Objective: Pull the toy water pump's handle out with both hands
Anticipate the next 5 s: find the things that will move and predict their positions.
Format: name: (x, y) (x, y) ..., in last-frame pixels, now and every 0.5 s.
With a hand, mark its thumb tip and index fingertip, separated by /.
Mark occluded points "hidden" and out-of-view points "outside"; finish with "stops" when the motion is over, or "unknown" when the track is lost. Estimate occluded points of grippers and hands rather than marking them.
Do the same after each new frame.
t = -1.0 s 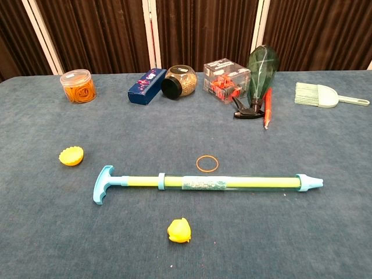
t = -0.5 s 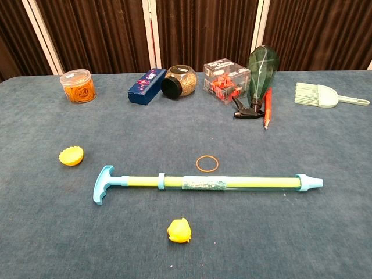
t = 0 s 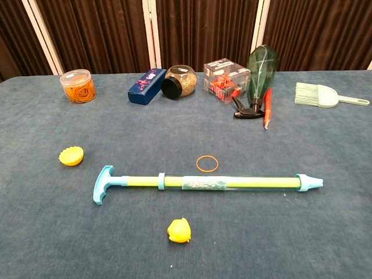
blue and yellow toy water pump: (208, 183) (208, 183) (208, 183) (208, 183) (208, 183) (208, 184) (208, 184) (208, 185) (213, 181) (224, 173) (233, 166)
left robot hand: outside outside outside outside outside outside outside outside (0, 145)/(7, 109) (56, 165)/(65, 130) (120, 170)/(128, 132)
right robot hand: outside (371, 199)/(364, 163) (328, 201)/(320, 163) (292, 205)/(288, 170) (278, 200)/(272, 170) (277, 192)/(277, 174) (276, 193)/(276, 176) (276, 195)/(276, 177) (282, 189)/(282, 171) (293, 179)/(293, 160) (301, 170)/(301, 150)

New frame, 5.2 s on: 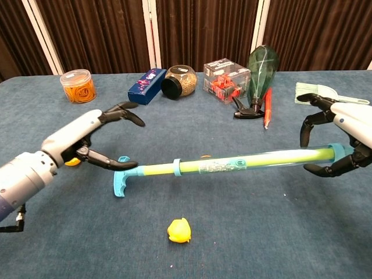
blue and yellow toy water pump: (235, 164) (250, 152) (256, 148) (257, 143) (255, 133) (247, 126) (239, 123) (237, 123) (237, 126) (242, 135) (243, 156)
left robot hand: (137, 164)/(144, 125) (148, 180)/(156, 144) (142, 170)/(150, 151) (127, 157)/(136, 151) (100, 150)/(111, 143) (65, 147)/(78, 140) (40, 147)/(54, 139) (33, 148)/(47, 140) (31, 152)/(45, 143) (52, 163)/(65, 125) (61, 161)/(71, 102)
right robot hand: (304, 166)/(303, 146) (314, 157)/(315, 137) (327, 151)/(328, 131) (339, 143)/(340, 123) (351, 133)/(352, 113) (364, 125)/(366, 104) (371, 120)/(371, 100) outside outside (371, 143)/(371, 123) outside

